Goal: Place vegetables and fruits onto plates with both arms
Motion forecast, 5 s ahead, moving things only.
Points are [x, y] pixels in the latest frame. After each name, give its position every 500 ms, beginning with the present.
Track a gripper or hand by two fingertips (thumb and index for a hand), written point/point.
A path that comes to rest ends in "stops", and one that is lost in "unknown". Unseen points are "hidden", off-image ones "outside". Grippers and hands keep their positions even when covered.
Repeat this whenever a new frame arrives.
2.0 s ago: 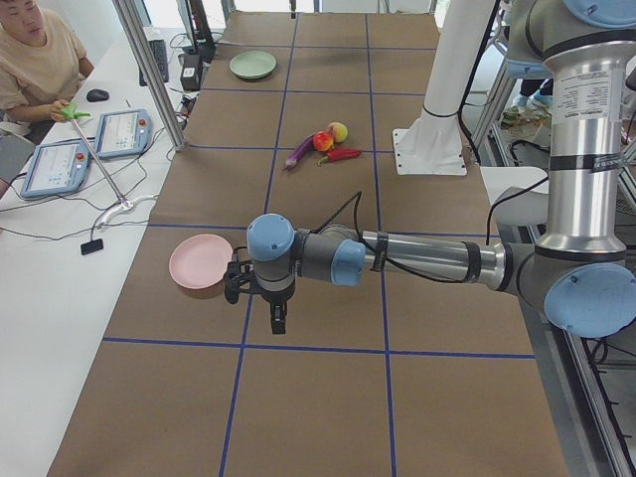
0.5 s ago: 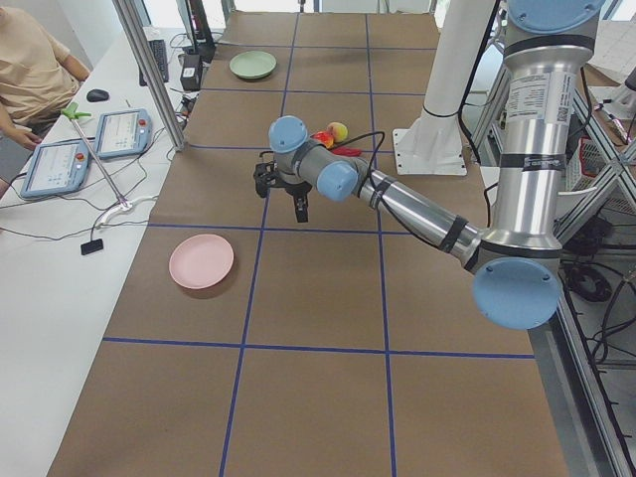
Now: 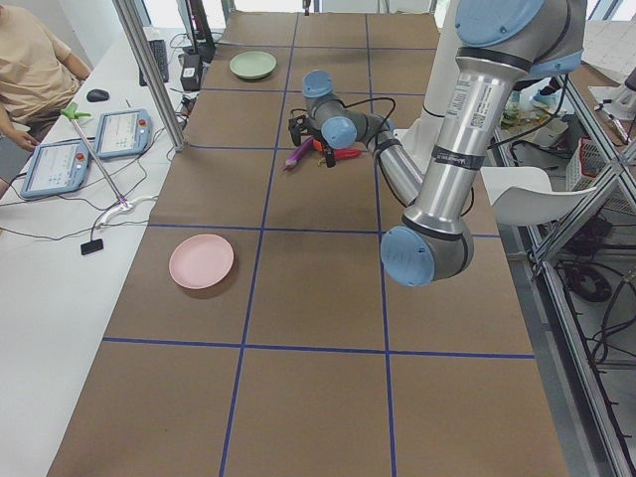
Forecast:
red chili pepper: [341, 155] [341, 155] [341, 155] [340, 154] [331, 158] [302, 177] [274, 196] [224, 228] [204, 248] [195, 256] [195, 256]
yellow-green peach: hidden hidden hidden [337, 132] [339, 129] [341, 125] stops
robot's left gripper: [328, 167]/[323, 146] [335, 155]/[332, 138] [342, 157]/[340, 142] [343, 157]/[341, 144] [342, 154]/[341, 147] [330, 161]/[330, 156] [279, 197]/[278, 191] [218, 236]/[216, 230] [198, 260]/[195, 252] [192, 254]/[185, 234] [196, 228]/[185, 208]
robot's right gripper: [307, 16]/[305, 10] [309, 18]/[307, 13] [310, 19]/[308, 14] [310, 19]/[308, 14] [311, 20]/[308, 15] [310, 20]/[307, 15] [303, 26]/[302, 21] [302, 33]/[302, 28] [302, 51]/[302, 46] [300, 81]/[305, 76] [303, 97]/[309, 92]

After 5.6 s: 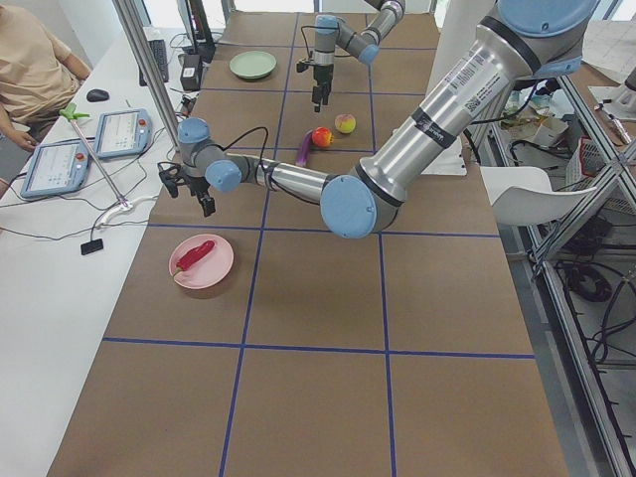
purple eggplant: [303, 153] [303, 153] [303, 153] [303, 153] [303, 153] [303, 153] [303, 153] [303, 153] [300, 152] [289, 149] [278, 146]
yellow-green peach: [345, 123] [345, 123] [345, 123] [345, 123] [346, 123] [335, 114] [311, 96] [282, 75] [259, 60] stops
robot's left gripper: [207, 215]/[195, 196] [214, 211]/[202, 192] [216, 210]/[204, 191] [218, 210]/[207, 192] [220, 203]/[208, 185] [246, 171]/[230, 155] [281, 155]/[261, 146] [309, 151]/[289, 145] [311, 153]/[291, 148] [310, 154]/[296, 151] [295, 148]/[288, 146]
robot's right gripper: [317, 112]/[325, 105] [325, 116]/[332, 108] [335, 122]/[341, 113] [341, 125]/[347, 116] [345, 127]/[349, 119] [338, 120]/[344, 112] [300, 93]/[309, 88] [265, 74]/[274, 68] [255, 60]/[263, 53] stops

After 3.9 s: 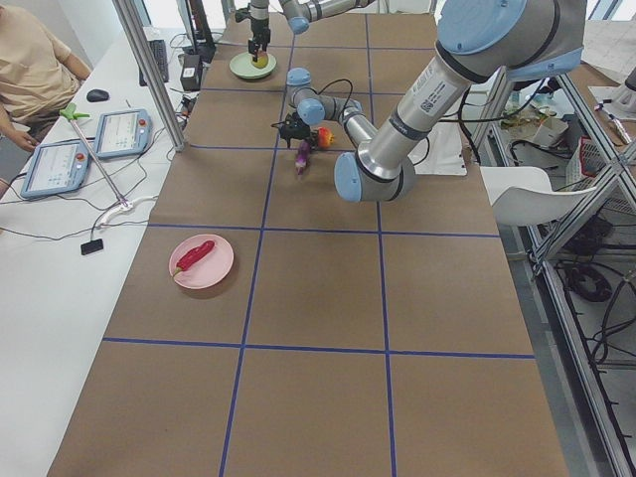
purple eggplant: [303, 153] [292, 150] [280, 147] [262, 153] [229, 180] [211, 207] [204, 235] [196, 263] stops
robot's left gripper: [310, 152]/[290, 147] [311, 154]/[295, 150] [302, 151]/[294, 148] [264, 148]/[256, 144] [229, 177]/[223, 171] [202, 231]/[197, 225] [200, 265]/[195, 257] [204, 272]/[192, 253] [200, 255]/[188, 236] [207, 240]/[194, 221] [233, 228]/[222, 205]
robot's right gripper: [257, 63]/[265, 56] [252, 58]/[260, 51] [252, 62]/[259, 54] [254, 62]/[263, 53] [251, 60]/[259, 51] [256, 63]/[264, 56] [269, 79]/[278, 73] [291, 99]/[301, 93] [312, 117]/[322, 111] [323, 128]/[333, 122] [325, 131]/[335, 125]

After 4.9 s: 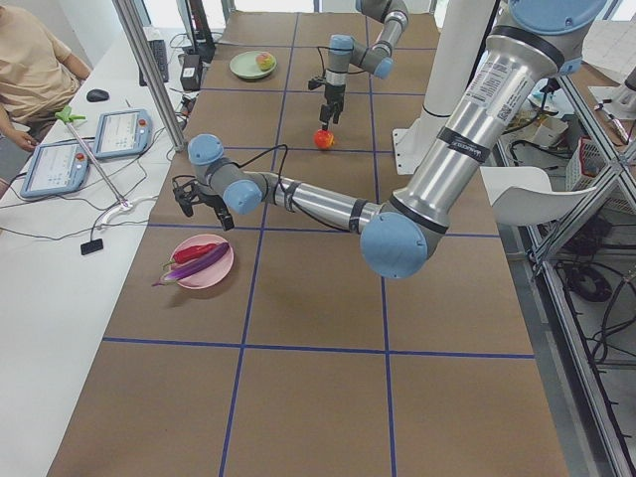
red pomegranate: [324, 139] [324, 139] [324, 138] [324, 138] [324, 138] [308, 126] [282, 106] [264, 86] [250, 65] [245, 57] [246, 59]
person's hand: [37, 140]/[36, 149] [37, 140]/[36, 149] [37, 140]/[36, 149] [37, 140]/[36, 149] [37, 140]/[36, 149] [35, 127]/[36, 135] [31, 106]/[36, 113] [23, 72]/[27, 74] [10, 29]/[12, 24] [7, 11]/[7, 3] [10, 13]/[8, 4]
robot's left gripper: [226, 229]/[215, 207] [257, 230]/[251, 204] [267, 230]/[262, 203] [269, 229]/[265, 202] [270, 228]/[265, 202] [271, 227]/[266, 200] [272, 225]/[267, 198] [273, 223]/[269, 196] stops
robot's right gripper: [325, 131]/[335, 124] [325, 134]/[335, 127] [323, 136]/[333, 129] [319, 136]/[330, 131] [319, 139]/[330, 133] [316, 138]/[326, 133] [286, 114]/[296, 110] [252, 85]/[261, 78] [242, 64]/[250, 56] [243, 61]/[251, 53] [242, 60]/[251, 50]

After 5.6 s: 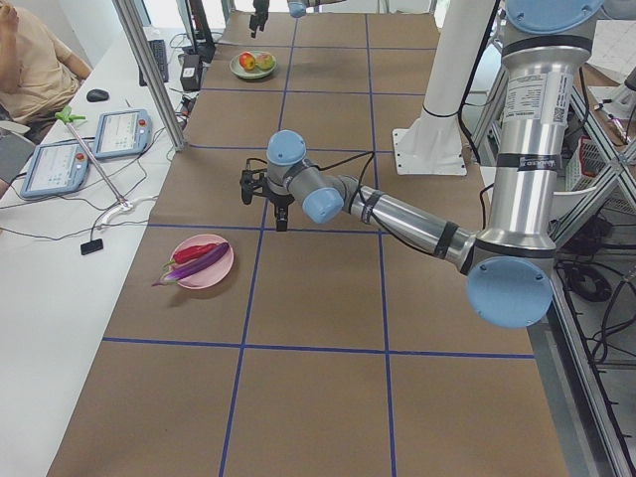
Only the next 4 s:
robot's left gripper: [279, 228]/[279, 201] [284, 271]/[292, 243] [296, 303]/[304, 273] [302, 310]/[307, 278] [302, 311]/[306, 279] [302, 311]/[307, 279] [299, 308]/[304, 277] [294, 304]/[299, 272] [291, 297]/[298, 266]
robot's right gripper: [255, 39]/[262, 33] [282, 29]/[285, 22] [307, 20]/[307, 13] [317, 22]/[316, 16] [317, 25]/[316, 19] [314, 23]/[314, 17] stops

